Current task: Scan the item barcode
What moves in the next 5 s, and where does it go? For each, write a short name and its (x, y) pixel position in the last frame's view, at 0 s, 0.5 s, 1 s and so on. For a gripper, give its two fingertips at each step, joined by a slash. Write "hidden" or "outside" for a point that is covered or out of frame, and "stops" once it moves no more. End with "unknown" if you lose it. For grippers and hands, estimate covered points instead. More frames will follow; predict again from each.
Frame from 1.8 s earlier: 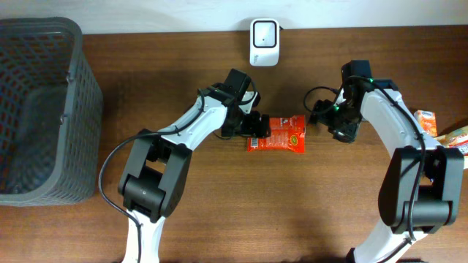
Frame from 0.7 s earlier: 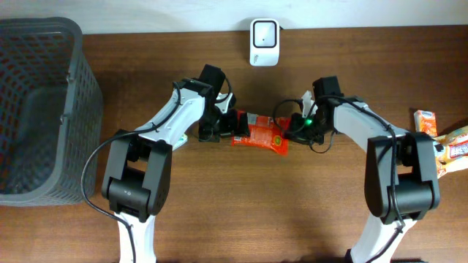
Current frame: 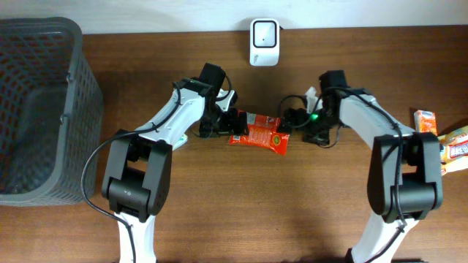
red Hacks candy bag: (259, 133) (254, 131) (267, 130) (353, 135) (375, 136) (375, 136) (375, 135) (373, 133) (375, 132) (374, 131) (347, 144)
robot's right gripper: (278, 130)/(303, 139) (265, 130)/(277, 138) (287, 138)/(287, 138) (339, 108)/(339, 108) (330, 104)/(361, 111) (387, 122)/(407, 149) (380, 123)/(387, 155) (353, 125)/(361, 142) (313, 116)/(336, 128) (370, 113)/(387, 119) (323, 122)/(335, 128)

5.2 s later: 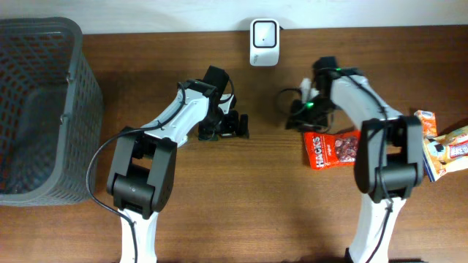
red Hacks candy bag: (336, 149) (336, 149) (336, 149) (337, 149) (339, 153) (331, 146) (310, 110) (288, 68) (272, 43) (261, 39) (259, 41)
robot's right gripper: (287, 128)/(297, 130) (305, 99)/(327, 110) (328, 120)/(354, 141) (330, 131)/(352, 155) (331, 141)/(346, 167) (321, 138)/(339, 154) (304, 128)/(314, 131) (285, 73)/(293, 74) (271, 43)/(278, 43) (259, 40)/(262, 40) (260, 40)/(264, 40)

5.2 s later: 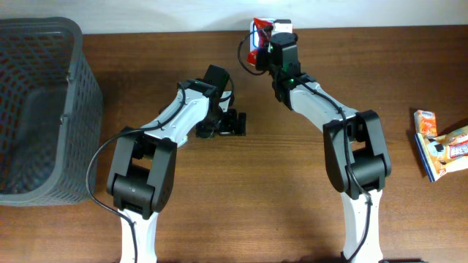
red Hacks candy bag: (260, 42) (339, 53) (451, 137) (450, 124) stops
robot's left gripper: (214, 135)/(244, 134) (213, 134)/(243, 133) (213, 134)/(243, 133) (213, 134)/(243, 133) (212, 144)/(242, 145) (180, 116)/(218, 122) (143, 125)/(180, 124) (160, 130)/(193, 130) (164, 142)/(195, 143) (190, 139)/(218, 138) (248, 147)/(272, 154)
robot's right gripper: (266, 44)/(270, 44) (344, 53)/(347, 54) (459, 113)/outside (435, 109)/(454, 131) (439, 93)/(463, 126) stops

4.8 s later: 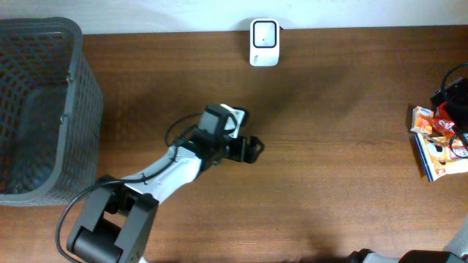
small teal tissue pack: hidden (211, 137) (211, 137) (228, 133) (239, 136) (246, 141) (257, 142) (263, 142) (263, 142) (267, 144) (269, 144)
robot's left gripper: (233, 140)/(259, 145) (217, 132)/(235, 134) (203, 139)/(203, 139) (229, 132)/(231, 132) (270, 134)/(270, 134) (231, 115)/(231, 115) (239, 151)/(239, 151) (257, 148)/(257, 148) (244, 137)/(244, 137) (256, 152)/(256, 152) (255, 131)/(255, 131)

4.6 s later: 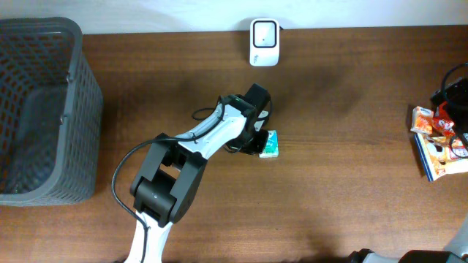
robot's left gripper: (255, 151)/(255, 151) (256, 132)/(256, 132) (259, 137)/(259, 137) (261, 135)/(261, 135) (262, 142)/(262, 142) (262, 143)/(262, 143) (261, 144)/(261, 144) (261, 144)/(261, 144) (260, 145)/(260, 145) (256, 150)/(256, 150) (261, 144)/(261, 144)

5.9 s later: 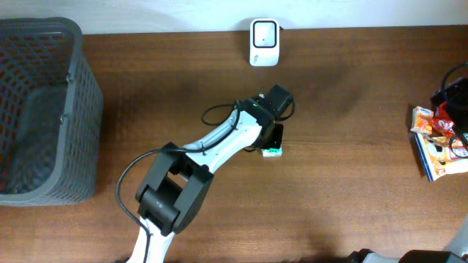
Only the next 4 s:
robot's left gripper: (267, 141)/(267, 141) (259, 143)/(259, 143) (255, 145)/(255, 145) (267, 143)/(267, 143) (255, 145)/(255, 145) (261, 139)/(261, 139) (269, 147)/(269, 147) (268, 150)/(268, 150) (242, 125)/(259, 127)

